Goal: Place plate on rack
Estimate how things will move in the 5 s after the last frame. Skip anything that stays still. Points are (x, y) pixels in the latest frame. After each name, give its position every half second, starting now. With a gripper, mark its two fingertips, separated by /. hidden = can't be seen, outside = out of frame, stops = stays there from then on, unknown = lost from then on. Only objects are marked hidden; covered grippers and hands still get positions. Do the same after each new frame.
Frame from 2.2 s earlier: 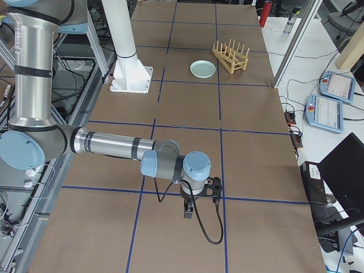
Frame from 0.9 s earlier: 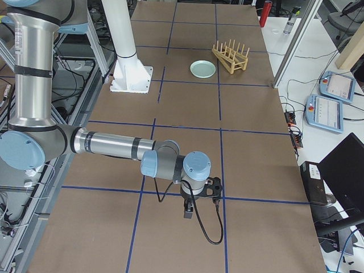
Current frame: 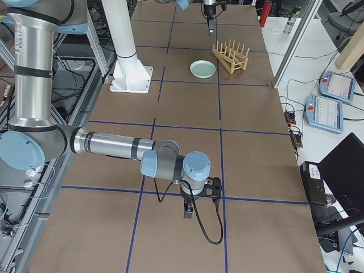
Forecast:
pale green plate: (203, 69) (203, 69) (203, 69) (203, 69) (203, 69) (203, 69) (204, 68) (206, 66) (214, 59) (230, 42) (240, 36)
right gripper: (211, 36)/(211, 32) (210, 50)/(211, 47) (209, 64)/(210, 61) (208, 78)/(210, 75) (208, 78)/(209, 75) (208, 78)/(209, 76) (208, 77)/(209, 75) (210, 73)/(211, 71) (218, 60)/(219, 59) (234, 36)/(234, 35) (244, 26)/(245, 25)

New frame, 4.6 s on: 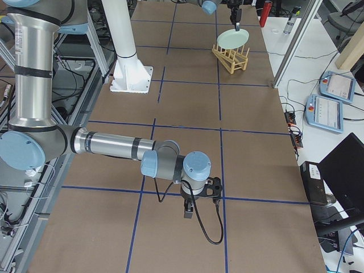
pale green plate: (233, 39) (242, 35) (250, 31) (250, 35) (247, 40) (243, 44) (240, 48) stops
right gripper: (237, 31)/(238, 30) (245, 25)/(246, 24) (253, 19)/(255, 18) (253, 23)/(255, 22) (250, 28)/(252, 26) (245, 32)/(249, 29) (241, 37)/(245, 32) (237, 31)/(240, 27) (233, 24)/(234, 21) outside outside

